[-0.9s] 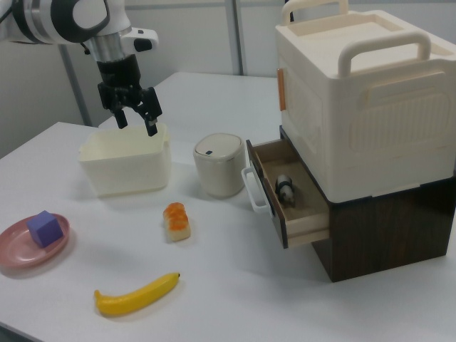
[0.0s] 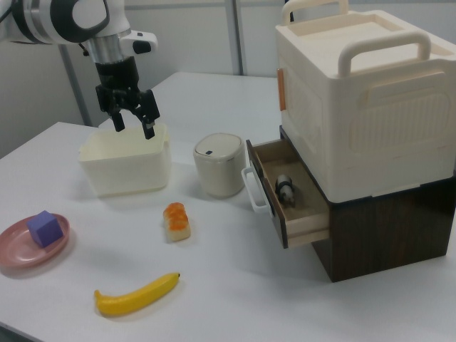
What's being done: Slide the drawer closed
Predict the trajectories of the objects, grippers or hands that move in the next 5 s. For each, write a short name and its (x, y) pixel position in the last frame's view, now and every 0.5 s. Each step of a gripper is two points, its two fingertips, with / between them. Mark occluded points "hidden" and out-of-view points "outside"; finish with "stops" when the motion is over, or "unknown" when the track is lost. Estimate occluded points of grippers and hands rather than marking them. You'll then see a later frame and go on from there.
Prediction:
wooden drawer with white handle: (285, 192) (285, 192) (285, 192) (285, 192) (285, 192) (285, 192) (285, 192) (287, 192) (297, 189) (311, 186) (322, 184)
black robot gripper: (120, 130)/(150, 138) (124, 135)/(145, 140) (129, 140)/(141, 143) (134, 145)/(139, 146) (146, 153)/(149, 154) (182, 173)/(185, 175) (218, 192)/(220, 195) (239, 193)/(240, 196) (254, 193)/(256, 196) (269, 194)/(271, 197) (277, 193)/(280, 195)

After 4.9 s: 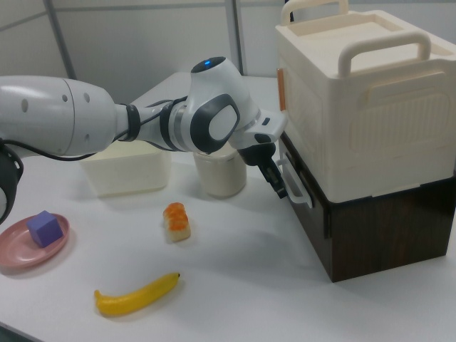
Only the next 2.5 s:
black robot gripper: (281, 194)/(283, 197) (264, 185)/(267, 188) (248, 176)/(251, 178) (221, 166)/(229, 168) (182, 153)/(199, 157) (142, 141)/(169, 146)

